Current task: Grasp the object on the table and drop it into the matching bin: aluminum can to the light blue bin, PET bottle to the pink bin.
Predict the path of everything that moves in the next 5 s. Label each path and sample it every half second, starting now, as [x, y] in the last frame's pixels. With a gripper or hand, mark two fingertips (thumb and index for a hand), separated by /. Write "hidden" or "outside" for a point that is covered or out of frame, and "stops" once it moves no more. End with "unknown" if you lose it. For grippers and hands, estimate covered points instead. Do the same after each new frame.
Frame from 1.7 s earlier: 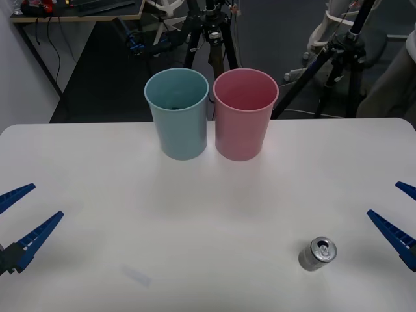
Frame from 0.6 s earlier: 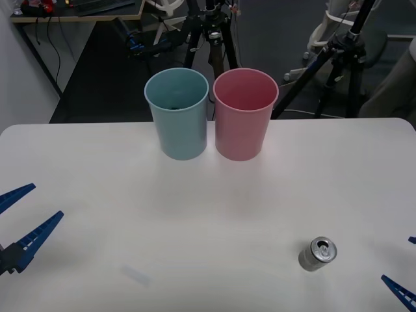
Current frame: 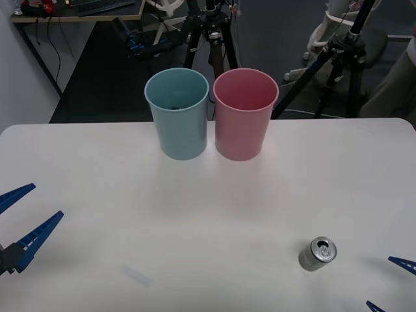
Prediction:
silver aluminum can: [317, 253] [317, 253] [317, 253] [317, 253] [317, 253] [317, 253] [316, 251] [318, 236] [323, 212] [329, 187] [314, 152]
human hand: outside [415, 32]/[411, 38] [413, 34]/[410, 41] [410, 34]/[407, 43] [406, 32]/[403, 40] [407, 32]/[403, 40] [409, 31]/[405, 38] outside outside outside outside
robot's right gripper: [374, 303]/[394, 262] [348, 291]/[370, 253] [325, 278]/[348, 243] [303, 271]/[325, 236] [290, 263]/[312, 229] [293, 254]/[307, 233] [301, 244]/[303, 241] [307, 235]/[309, 232] [319, 209]/[320, 206] [317, 181]/[319, 178] [303, 146]/[305, 143]

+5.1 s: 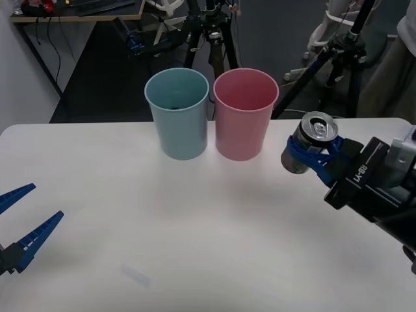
silver aluminum can: [309, 142] [272, 111] [239, 91] [216, 70] [197, 51] [189, 46] [184, 45] [181, 44] hidden hidden hidden
robot's right gripper: [295, 135]/[298, 132] [258, 100]/[261, 98] [226, 80]/[230, 78] [201, 57]/[204, 56] [187, 40]/[190, 39] [180, 35]/[183, 34] [171, 35]/[174, 34] [160, 35]/[188, 25] [154, 36]/[194, 22] [166, 44]/[206, 26] [211, 79]/[248, 54]

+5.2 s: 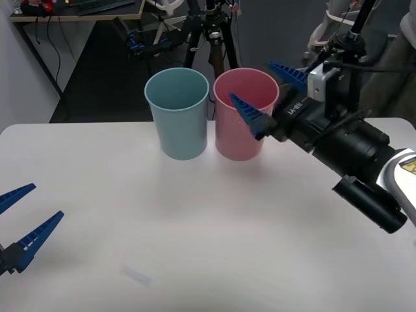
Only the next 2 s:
robot's right gripper: [233, 94]/[269, 68] [295, 138]/[326, 110] [350, 181]/[380, 153] [384, 207]/[415, 183] [395, 218]/outside

